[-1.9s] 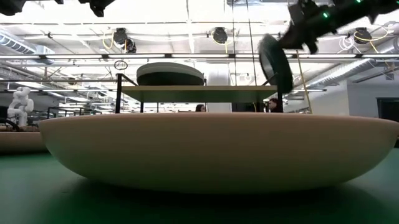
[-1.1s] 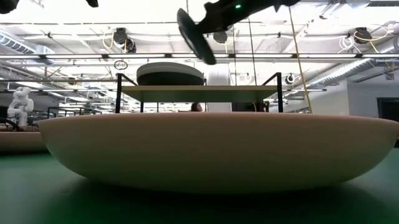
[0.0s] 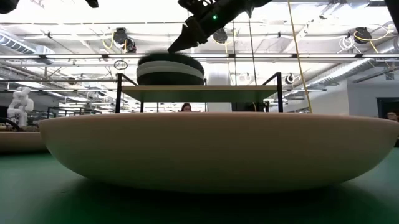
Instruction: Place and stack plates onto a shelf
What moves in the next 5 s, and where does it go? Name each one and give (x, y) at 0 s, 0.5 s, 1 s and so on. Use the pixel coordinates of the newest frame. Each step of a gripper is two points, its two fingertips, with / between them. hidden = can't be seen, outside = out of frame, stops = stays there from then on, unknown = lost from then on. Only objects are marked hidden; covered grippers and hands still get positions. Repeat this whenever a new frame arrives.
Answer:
robot's left gripper: outside outside outside outside (133, 6)/outside (111, 43)/(101, 33) (58, 105)/(37, 99) outside outside outside outside
robot's right gripper: (172, 49)/(172, 49) (171, 39)/(172, 39) outside/(186, 0) outside outside outside outside outside outside stops

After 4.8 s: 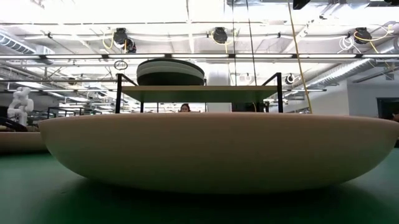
salmon plate: hidden hidden hidden (9, 41) (107, 10) (195, 15) (233, 29) (241, 58) (237, 77) (233, 80) (233, 80)
robot's left gripper: outside outside outside outside outside (190, 9)/(190, 9) (215, 41)/(215, 41) (225, 69)/(225, 69) (218, 80)/(217, 81) (213, 83)/(212, 84) (214, 81)/(210, 84)

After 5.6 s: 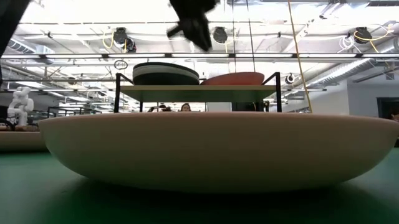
beige plate: (219, 150) (219, 150) (219, 150) (219, 150) (219, 150) (216, 150) (204, 149) (191, 149) (203, 151) (222, 90) (238, 26)
robot's left gripper: (210, 48)/(207, 51) outside outside (140, 5)/(138, 1) stops
robot's right gripper: outside outside outside outside (318, 34)/(285, 45) (355, 145)/(307, 135) (346, 131)/(301, 122) (332, 129)/(301, 122) (327, 163)/(295, 150) (296, 108)/(294, 107) outside

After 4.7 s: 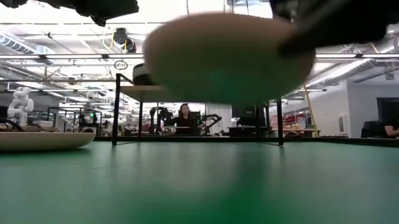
beige plate: (229, 58) (244, 4) (234, 42) (231, 62) (231, 74) (231, 78) stops
beige plate: (35, 141) (35, 141) (35, 141) (35, 141) (35, 141) (35, 141) (35, 141) (35, 141) (35, 141) (51, 127) (123, 53)
robot's left gripper: (139, 7)/(138, 3) (140, 3)/outside (141, 1)/outside (142, 4)/outside (141, 6)/(140, 2) (138, 22)/(136, 17) (73, 91)/(69, 89) (36, 119)/(27, 117) (26, 137)/(16, 137) (21, 145)/(17, 146) (63, 71)/(62, 71)
robot's right gripper: (278, 49)/(278, 49) outside (230, 35)/(230, 35) (229, 64)/(229, 64) (229, 63)/(229, 62) (241, 8)/(241, 9) outside outside outside outside outside

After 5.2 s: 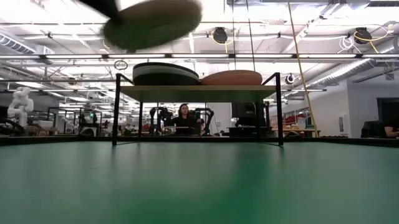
beige plate: (152, 24) (208, 24) (221, 44) (232, 62) (230, 71) (229, 74) (229, 77) stops
robot's left gripper: (123, 26)/(122, 27) (194, 32)/(193, 32) (206, 55)/(206, 55) (217, 67)/(215, 68) (218, 64)/(216, 66) (216, 64)/(214, 67) (184, 10)/(183, 11) outside outside outside outside
robot's right gripper: outside outside outside outside outside outside outside (303, 19)/(296, 26) (389, 78)/(375, 86) outside outside

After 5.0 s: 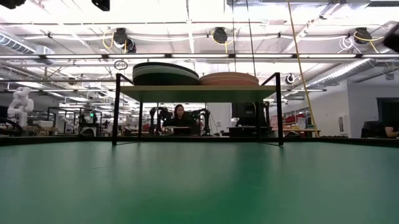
dark pink plate: hidden hidden hidden (390, 130) (366, 85) (286, 49) (239, 31) (228, 37) (226, 67) (229, 74) (229, 76)
robot's left gripper: outside outside outside outside outside outside outside (149, 7)/(149, 7) (150, 23)/(150, 23) (150, 23)/(150, 23) (138, 3)/(138, 3)
robot's right gripper: outside outside outside outside outside (298, 57)/(298, 57) (238, 5)/(238, 5) (226, 34)/(226, 34) (230, 63)/(230, 63) (233, 65)/(233, 65) (248, 19)/(248, 21)

